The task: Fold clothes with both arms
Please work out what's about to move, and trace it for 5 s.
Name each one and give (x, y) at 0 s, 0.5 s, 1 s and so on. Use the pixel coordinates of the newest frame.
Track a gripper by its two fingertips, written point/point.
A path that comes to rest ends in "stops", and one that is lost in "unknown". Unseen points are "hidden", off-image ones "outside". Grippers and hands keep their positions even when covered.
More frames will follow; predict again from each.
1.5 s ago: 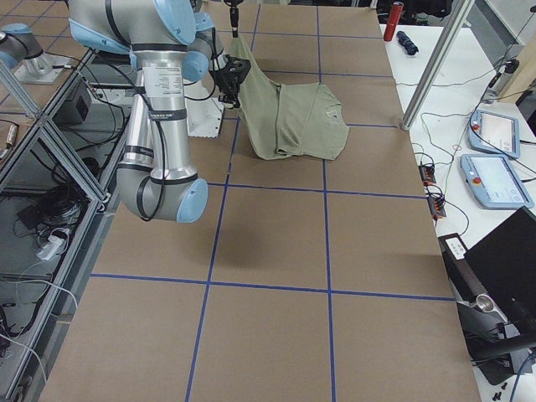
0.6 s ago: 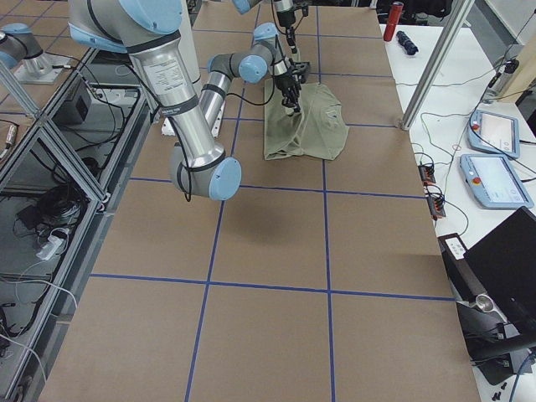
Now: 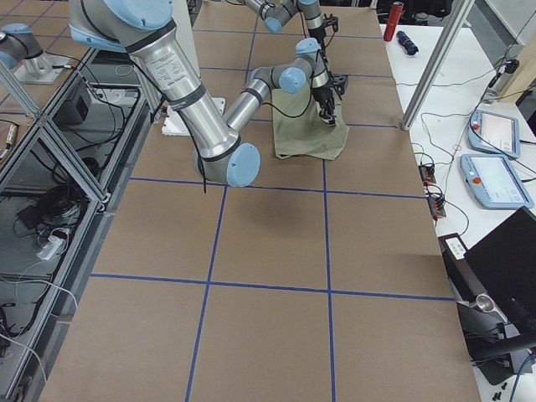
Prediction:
olive green shirt: (309, 120) (309, 120) (309, 120) (309, 121) (309, 121) (309, 121) (309, 121) (309, 119) (309, 116) (309, 113) (315, 107)
robot's left gripper: (324, 64)/(324, 64) (326, 74)/(326, 75) (323, 78)/(323, 79) (321, 71)/(320, 77) (300, 67)/(298, 74) (283, 79)/(283, 85) (279, 82)/(278, 88) (277, 84)/(276, 90) (277, 87)/(277, 88) (286, 78)/(286, 78) (320, 62)/(320, 63)
robot's right gripper: (333, 124)/(333, 125) (339, 139)/(339, 139) (339, 147)/(339, 147) (340, 137)/(339, 148) (335, 131)/(335, 145) stops

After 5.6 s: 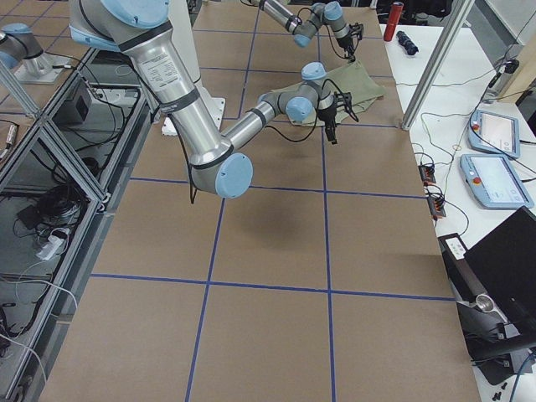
olive green shirt: (332, 94) (334, 94) (335, 95) (336, 95) (336, 95) (336, 95) (336, 95) (336, 95) (332, 98) (323, 107) (314, 116)
robot's left gripper: (354, 63)/(354, 63) (361, 59)/(360, 63) (355, 52)/(351, 62) (349, 53)/(344, 63) (349, 54)/(344, 63) stops
robot's right gripper: (334, 128)/(335, 143) (331, 125)/(331, 140) (333, 106)/(330, 119) (331, 106)/(329, 116) (327, 113)/(326, 120) (327, 116)/(325, 123) (326, 116)/(324, 123) (325, 118)/(324, 123) (325, 119)/(325, 120) (312, 119)/(312, 120) (280, 130)/(280, 131)

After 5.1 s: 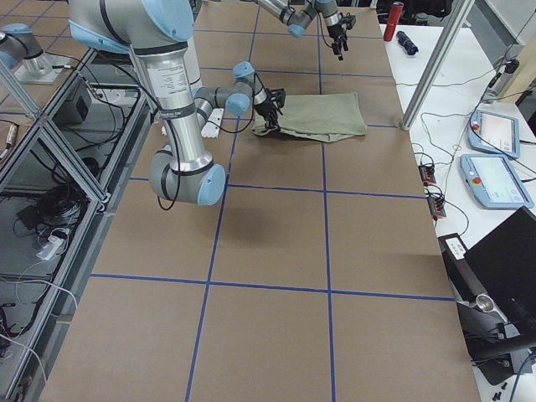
robot's right gripper: (278, 131)/(278, 132) (272, 132)/(272, 136) (277, 116)/(278, 128) (279, 120)/(281, 129) (283, 127)/(285, 134) (283, 132)/(285, 138) (287, 141)/(288, 142) (283, 151)/(285, 154) (277, 124)/(278, 133) (259, 125)/(258, 134) (260, 136)/(259, 142)

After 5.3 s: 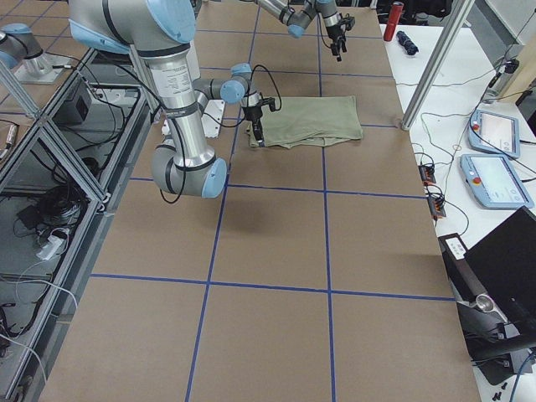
robot's left gripper: (343, 54)/(338, 63) (343, 54)/(338, 63) (343, 54)/(338, 63) (343, 55)/(338, 63) (343, 55)/(338, 63) (342, 55)/(337, 63) (341, 55)/(336, 63) (341, 55)/(336, 63) (339, 55)/(335, 62) (314, 57)/(311, 61) (278, 71)/(279, 72)
robot's right gripper: (262, 144)/(262, 148) (268, 137)/(268, 142) (298, 119)/(299, 125) (319, 124)/(321, 130) (322, 129)/(323, 135) (323, 134)/(323, 135) (323, 142)/(324, 142) (322, 145)/(323, 150) (321, 125)/(323, 139) (304, 122)/(302, 139) (283, 118)/(278, 136)

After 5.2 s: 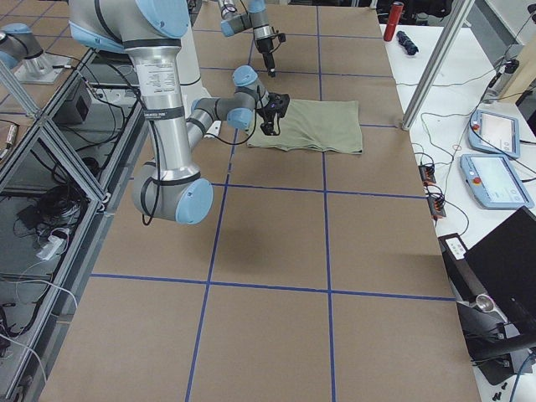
robot's left gripper: (268, 79)/(271, 81) (258, 94)/(262, 96) (253, 98)/(256, 100) (253, 100)/(256, 101) (254, 101)/(256, 102) (256, 101)/(256, 101) (256, 100)/(256, 100) stops
robot's right gripper: (281, 117)/(275, 135) (280, 117)/(274, 134) (281, 116)/(274, 134) (281, 116)/(274, 134) (280, 116)/(274, 134) (274, 119)/(267, 131) (260, 124)/(252, 135) (258, 129)/(249, 141) (259, 130)/(251, 141) (259, 132)/(255, 138) (261, 128)/(260, 129)

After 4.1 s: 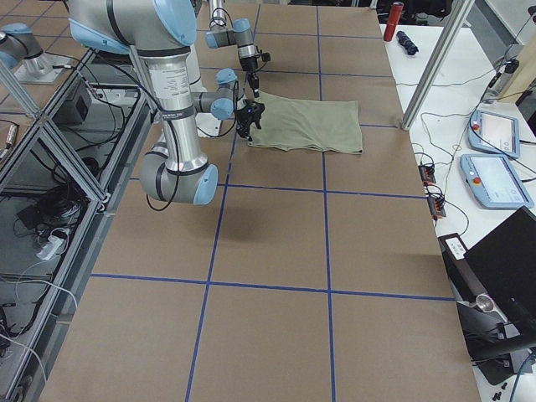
olive green shirt: (306, 124) (306, 122) (306, 120) (291, 119) (280, 119) (284, 122) (287, 123) (288, 123) stops
robot's left gripper: (256, 99)/(256, 99) (256, 98)/(256, 98) (255, 94)/(255, 94) (243, 62)/(244, 62) (249, 66)/(249, 66) (271, 81)/(271, 82) (288, 89)/(288, 89) (301, 88)/(301, 88) (307, 92)/(307, 92) (309, 98)/(310, 98) (316, 87)/(316, 92)
robot's right gripper: (259, 130)/(251, 141) (259, 132)/(256, 136) (260, 125)/(259, 126) (247, 96)/(246, 97) (253, 96)/(252, 97) (278, 108)/(277, 109) (290, 116)/(290, 118) (301, 118)/(300, 119) (306, 124)/(305, 125) (307, 130)/(307, 131) (315, 120)/(309, 130)

